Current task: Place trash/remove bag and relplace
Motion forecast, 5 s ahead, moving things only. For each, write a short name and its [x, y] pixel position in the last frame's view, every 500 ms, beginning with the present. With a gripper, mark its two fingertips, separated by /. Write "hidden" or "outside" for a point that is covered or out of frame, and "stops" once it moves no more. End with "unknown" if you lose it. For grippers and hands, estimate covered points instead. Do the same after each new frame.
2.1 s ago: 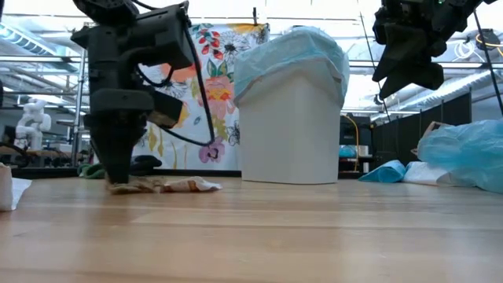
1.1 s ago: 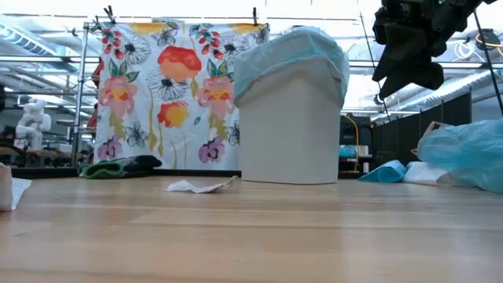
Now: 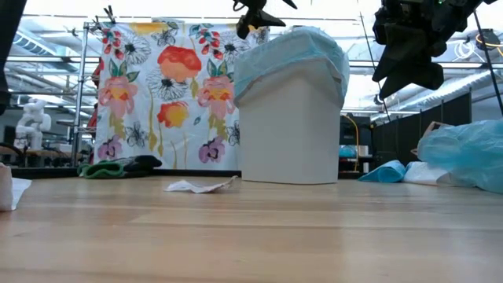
crumpled white napkin: [9, 188] [9, 188] [9, 188] [9, 188] [9, 187] [8, 186] [21, 134] [168, 11] hidden [281, 28] hidden
robot's left gripper: [286, 21]/[297, 5] [259, 3]/outside [180, 36]/[197, 20] [66, 92]/[96, 70] outside outside outside [164, 16]/[164, 16] outside [270, 24]/[271, 22] [281, 39]/[288, 29]

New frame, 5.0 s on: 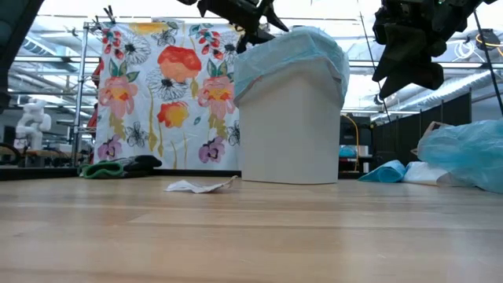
robot's left gripper: [281, 39]/[288, 29] [255, 5]/outside [158, 14]/[171, 0] outside outside outside outside outside outside outside outside

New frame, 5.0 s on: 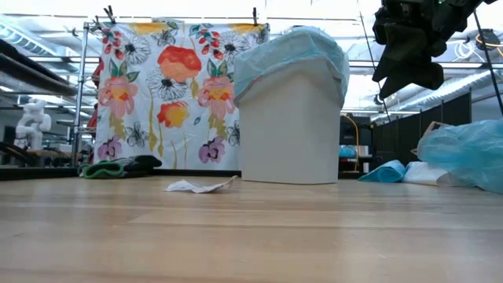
crumpled white napkin: hidden hidden [102, 147] hidden [273, 2] hidden hidden hidden hidden hidden hidden
thin white paper scrap: [200, 186] [200, 186] [200, 186] [200, 186] [200, 186] [200, 186] [200, 186] [200, 186] [200, 186] [200, 186] [207, 178]
robot's left gripper: outside outside [205, 87]/[205, 87] outside [277, 12]/[279, 10] [273, 42]/[283, 34] [275, 33]/[286, 22] [224, 56]/[237, 46] [234, 93]/[254, 83] [223, 161]/[247, 157] [210, 182]/[225, 182]

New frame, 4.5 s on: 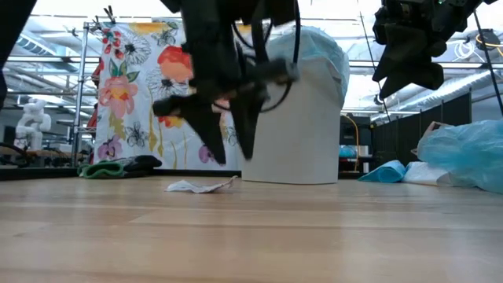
thin white paper scrap: [200, 186] [207, 178] [214, 171] [237, 96] [263, 5] hidden hidden hidden hidden hidden hidden
robot's left gripper: [223, 161]/[247, 157] [210, 182]/[225, 182] [223, 165]/[223, 165] [247, 52]/[247, 52] outside [277, 18]/[279, 16] [280, 31]/[286, 25] [252, 22]/[259, 13] [227, 53]/[240, 42] [182, 93]/[197, 83] [164, 108]/[173, 100]
robot's right gripper: [373, 82]/[380, 96] [373, 82]/[380, 96] [373, 82]/[380, 96] [373, 82]/[380, 96] [373, 82]/[380, 96] [373, 82]/[380, 96] [373, 82]/[380, 96] [373, 82]/[380, 96] [363, 73]/[371, 90] [352, 76]/[363, 90] [354, 87]/[367, 100]

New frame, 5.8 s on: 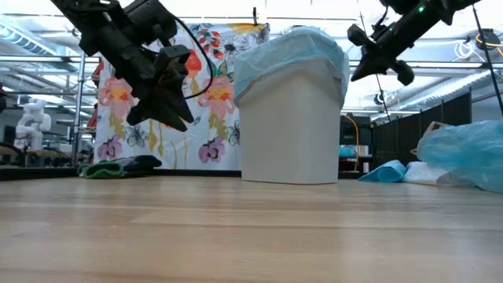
white trash bin: [290, 110] [283, 108] [260, 101] stops
light blue bin liner: [291, 68] [284, 64] [260, 57] [260, 57] [260, 57] [260, 57] [260, 57] [261, 55] stops
robot's left gripper: [184, 130]/[190, 122] [185, 129]/[191, 122] [185, 129]/[191, 121] [196, 116]/[201, 106] [194, 114]/[200, 103] [193, 113]/[200, 101] [193, 113]/[200, 102] [194, 115]/[200, 104] [196, 114]/[202, 103] [200, 109]/[206, 98] [177, 123]/[185, 116]
robot's right gripper: [351, 80]/[351, 80] [322, 82]/[322, 82] [312, 59]/[312, 59] [365, 79]/[365, 79] [335, 93]/[335, 93] [313, 87]/[316, 96] [305, 91]/[307, 97] [308, 88]/[308, 88] [316, 36]/[316, 36] outside [333, 40]/[333, 40]

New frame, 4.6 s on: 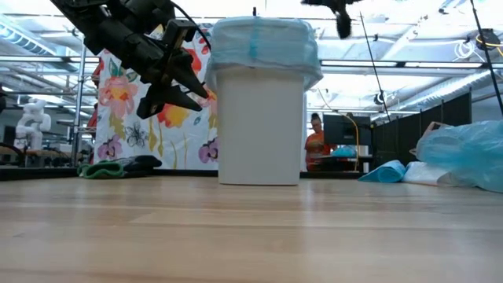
white trash bin: [260, 101] [260, 101] [260, 101] [260, 101] [264, 99] [265, 97] [260, 97] [267, 96] stops
light blue bin liner: [263, 53] [263, 53] [263, 53] [263, 53] [263, 48] [263, 42] [263, 42] [268, 42] stops
robot's left gripper: [200, 110]/[206, 99] [176, 122]/[185, 115] [187, 129]/[192, 124] [203, 117]/[203, 117] [219, 77]/[219, 77] [219, 59]/[219, 59] [220, 46]/[220, 46] [222, 46]/[222, 46] [223, 53]/[223, 53] stops
robot's right gripper: [300, 0]/[300, 0] [338, 47]/[338, 47] [335, 104]/[335, 104] [312, 105]/[312, 105] [302, 53]/[302, 53] [303, 42]/[303, 42] [306, 61]/[306, 61] [325, 87]/[325, 87] [331, 73]/[332, 76] [324, 66]/[326, 72] [320, 74]/[322, 81]

